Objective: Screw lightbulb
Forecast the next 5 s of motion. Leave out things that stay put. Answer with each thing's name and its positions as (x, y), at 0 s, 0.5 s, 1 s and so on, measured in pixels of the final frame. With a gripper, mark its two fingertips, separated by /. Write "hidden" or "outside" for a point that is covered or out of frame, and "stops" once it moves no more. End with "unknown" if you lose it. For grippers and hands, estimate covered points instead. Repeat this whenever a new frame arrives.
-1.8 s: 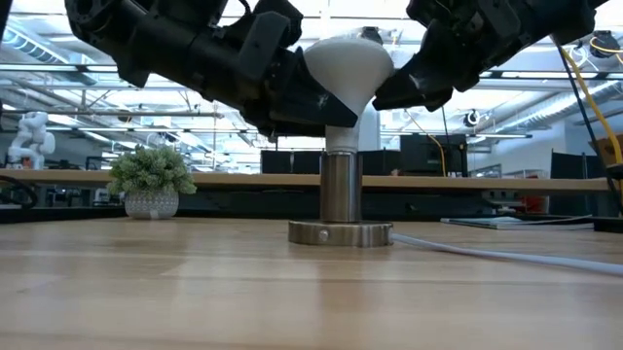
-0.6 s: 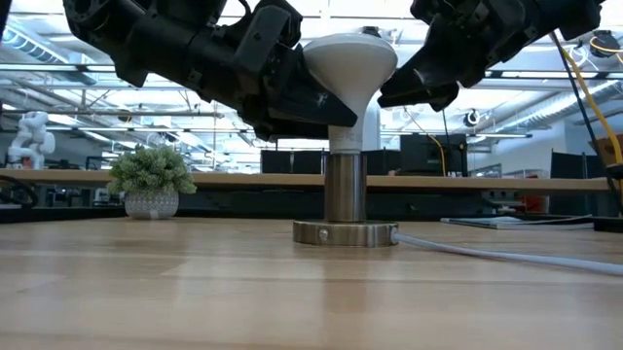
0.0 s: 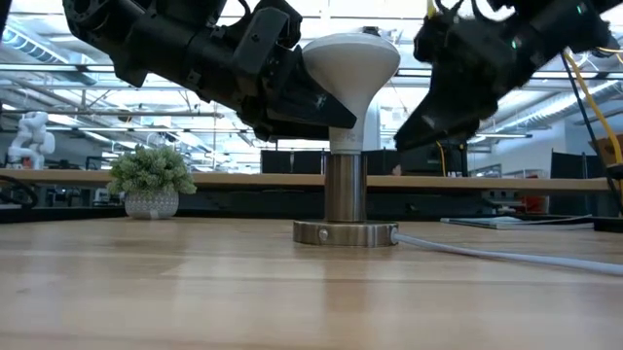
white light bulb: (349, 88) (349, 88) (349, 88) (349, 88) (355, 92) (356, 90) (340, 84) (314, 82) (304, 83) (304, 81) (299, 78)
metal lamp socket base with cord: (346, 207) (346, 207) (346, 207) (345, 207) (333, 207) (325, 207) (315, 207) (299, 207) (289, 207) stops
robot's left gripper: (345, 135)/(354, 122) (345, 135)/(354, 122) (345, 134)/(354, 122) (345, 135)/(354, 121) (345, 132)/(355, 118) (347, 126)/(357, 111) (345, 126)/(353, 111) (319, 119)/(326, 102) (317, 126)/(323, 109) (318, 121)/(324, 104) (319, 118)/(325, 102)
robot's right gripper: (396, 142)/(397, 148) (401, 117)/(401, 118) (376, 151)/(376, 151) (370, 140)/(370, 140) (359, 137)/(359, 137) (366, 132)/(366, 132) (359, 124)/(359, 124) (335, 93)/(335, 93) (337, 96)/(337, 96) (337, 95)/(337, 95) (329, 84)/(329, 84)

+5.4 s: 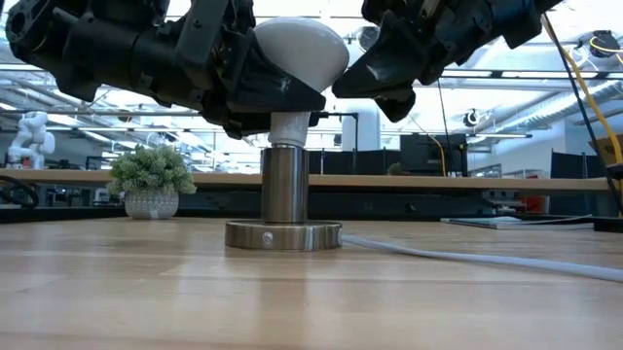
robot's left gripper: (319, 119)/(324, 103) (314, 124)/(318, 109) (314, 124)/(318, 109) (314, 126)/(318, 112) (315, 134)/(321, 122) (317, 123)/(322, 110) stops

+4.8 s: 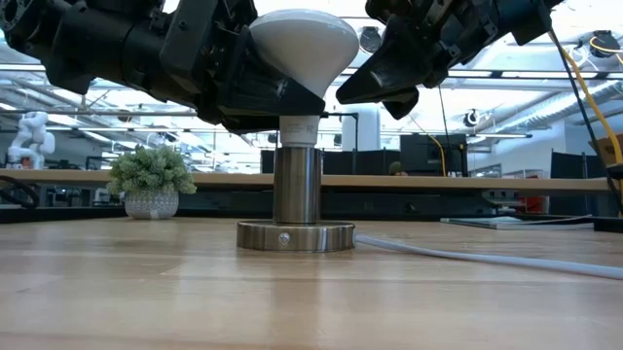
robot's left gripper: (320, 121)/(324, 108) (320, 122)/(326, 108) (322, 119)/(328, 103) (322, 121)/(329, 102) (321, 125)/(331, 99) (320, 121)/(327, 98) (309, 121)/(321, 103) (283, 133)/(288, 112) (272, 135)/(270, 115) stops

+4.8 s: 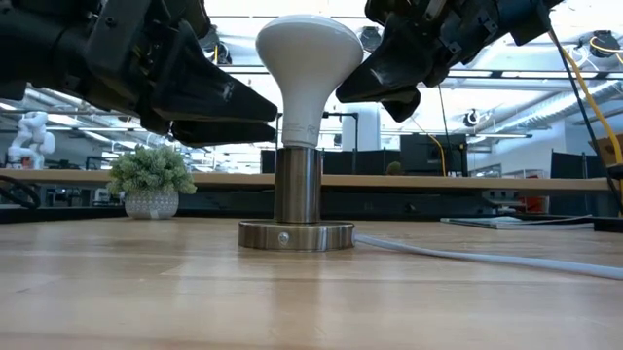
white light bulb: (308, 78) (282, 87) (280, 142) (277, 196) (263, 198) (248, 200) (242, 200) stops
robot's left gripper: (275, 134)/(275, 114) (275, 134)/(275, 114) (281, 128)/(285, 104) (270, 129)/(286, 113) (223, 195)/(245, 175) (227, 217)/(248, 197) (217, 227)/(237, 215) (217, 227)/(235, 219) (217, 227)/(235, 221) (236, 205)/(257, 190) (241, 203)/(262, 188)
robot's right gripper: (339, 94)/(339, 94) (331, 83)/(331, 83) (345, 106)/(345, 106) (351, 137)/(351, 137) (349, 162)/(349, 162) (279, 151)/(280, 152) (276, 188)/(278, 186) (247, 167)/(256, 161) (267, 178)/(282, 182) (345, 207)/(356, 207) (371, 199)/(383, 201)

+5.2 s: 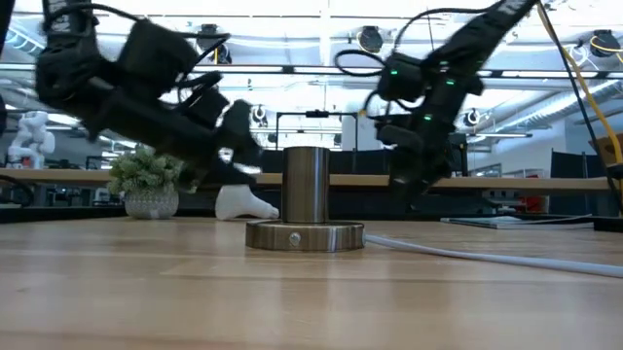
white light bulb: (242, 200) (242, 200) (241, 200) (286, 201) (331, 201) (296, 200) (345, 202) (378, 201) (397, 201) (383, 201) (349, 201)
robot's left gripper: (256, 183)/(277, 168) (253, 139)/(270, 137) (248, 184)/(249, 184) (297, 184)/(297, 184) (302, 154)/(302, 154) (268, 204)/(268, 204) (307, 214)/(307, 214) (339, 208)/(339, 208) (323, 206)/(323, 206) (315, 205)/(315, 205) (309, 207)/(309, 207)
robot's right gripper: (388, 201)/(401, 206) (385, 195)/(398, 204) (382, 190)/(394, 201) (373, 183)/(381, 192) (366, 178)/(378, 190) (365, 178)/(378, 190) (358, 173)/(376, 183) (365, 179)/(383, 192) (380, 192)/(401, 205) (393, 197)/(411, 200) (376, 188)/(394, 197)

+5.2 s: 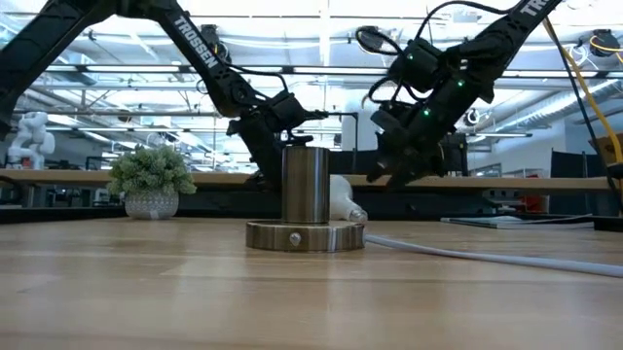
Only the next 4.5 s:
white light bulb: (335, 201) (337, 201) (351, 200) (387, 158) (398, 96) (352, 53) (306, 31) (299, 70) (303, 75) (305, 79)
robot's left gripper: (299, 208)/(299, 208) (320, 209)/(320, 209) (318, 213)/(318, 213) (291, 204)/(291, 204) (307, 99)/(307, 99) (292, 85)/(292, 85) (282, 93)/(282, 93) (282, 92)/(282, 92) (280, 91)/(280, 91) (274, 110)/(274, 110)
robot's right gripper: (368, 181)/(384, 190) (338, 200)/(351, 202) (340, 223)/(349, 219) (421, 199)/(424, 198) (400, 82)/(397, 98) (343, 73)/(339, 91) (293, 49)/(291, 69) (280, 90)/(284, 109) (293, 128)/(296, 141) (303, 102)/(305, 119)

